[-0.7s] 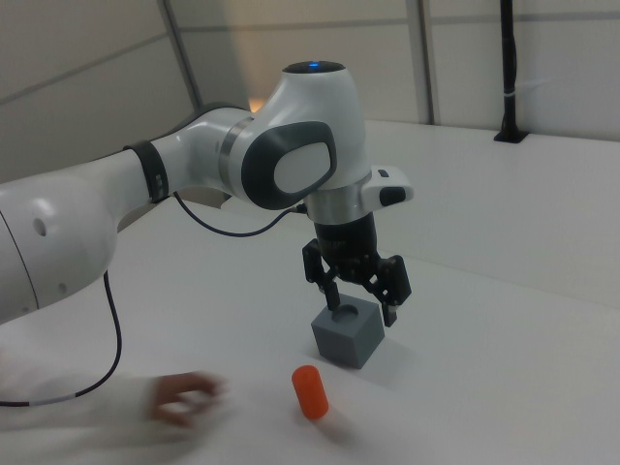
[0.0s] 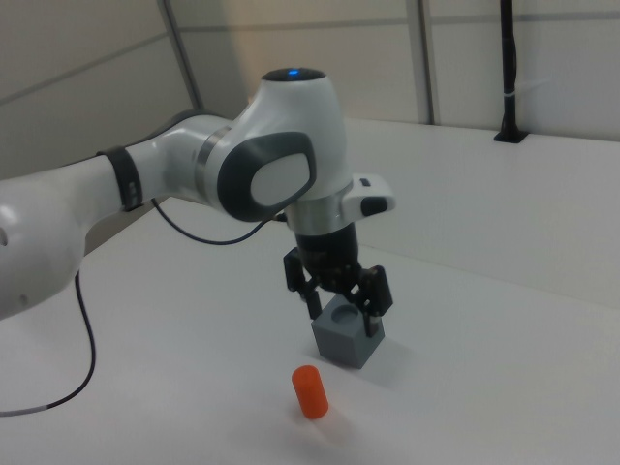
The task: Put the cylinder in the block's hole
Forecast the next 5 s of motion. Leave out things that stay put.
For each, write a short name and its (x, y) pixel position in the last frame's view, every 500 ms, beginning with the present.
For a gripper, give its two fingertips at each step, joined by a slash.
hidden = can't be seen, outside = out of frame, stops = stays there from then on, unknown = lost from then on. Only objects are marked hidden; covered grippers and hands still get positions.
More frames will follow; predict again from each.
orange cylinder: (310, 392) (310, 392) (310, 392) (311, 386) (316, 367) (325, 338) (333, 309) (339, 294) (339, 302) stops
gripper: (372, 333)/(320, 317) (330, 358)/(280, 347) (323, 374)/(275, 366) (321, 387)/(289, 383) (320, 344)/(294, 340) (333, 266)/(307, 261) (350, 282)/(325, 277) (348, 293)/(323, 288) (347, 299)/(323, 293) (357, 296)/(314, 288) (356, 306)/(308, 298)

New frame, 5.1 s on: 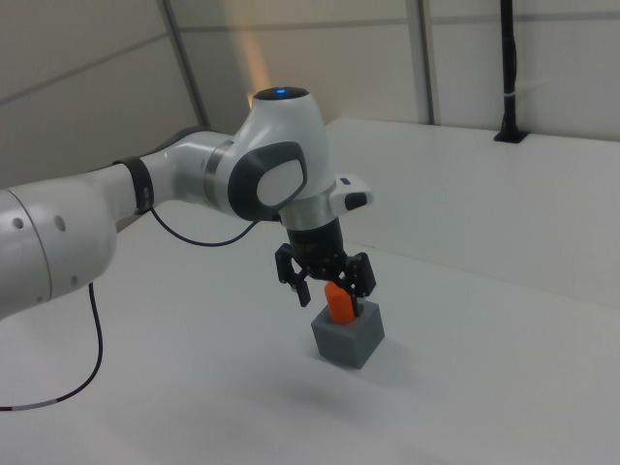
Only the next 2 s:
gripper: (357, 312)/(308, 304) (376, 321)/(326, 310) (383, 326)/(333, 314) stops

